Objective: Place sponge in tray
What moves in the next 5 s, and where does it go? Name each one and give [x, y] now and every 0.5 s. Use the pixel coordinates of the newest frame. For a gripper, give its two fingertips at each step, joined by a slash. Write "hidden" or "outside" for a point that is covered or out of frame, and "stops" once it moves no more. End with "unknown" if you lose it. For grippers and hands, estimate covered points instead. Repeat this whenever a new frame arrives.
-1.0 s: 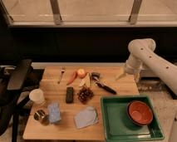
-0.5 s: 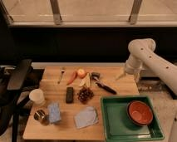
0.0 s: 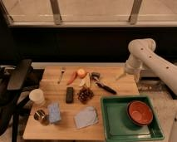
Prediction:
robot's right gripper: [117, 80]/[135, 81] [117, 80]/[135, 81] [117, 80]/[135, 81] [106, 82]/[124, 81] [95, 84]/[112, 82] [80, 89]/[97, 85] [80, 89]/[97, 85] [69, 92]/[86, 87] [56, 102]/[74, 94] [48, 114]/[66, 103] [48, 114]/[66, 103]

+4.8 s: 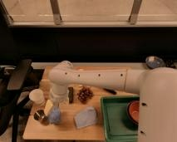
blue sponge: [54, 113] [54, 113] [54, 113] [55, 113] [56, 112] [65, 109] [78, 105] [89, 102] [93, 102] [100, 101] [109, 103]
robot's right gripper: [48, 114]/[66, 103] [47, 115]/[65, 105] [45, 115]/[63, 106] [48, 115]/[62, 108] [54, 111]/[58, 109] [60, 108]/[63, 106] [77, 102]/[80, 101] [92, 99]/[95, 99] [92, 99]/[95, 99] [97, 98]/[100, 98] [112, 100]/[116, 100]

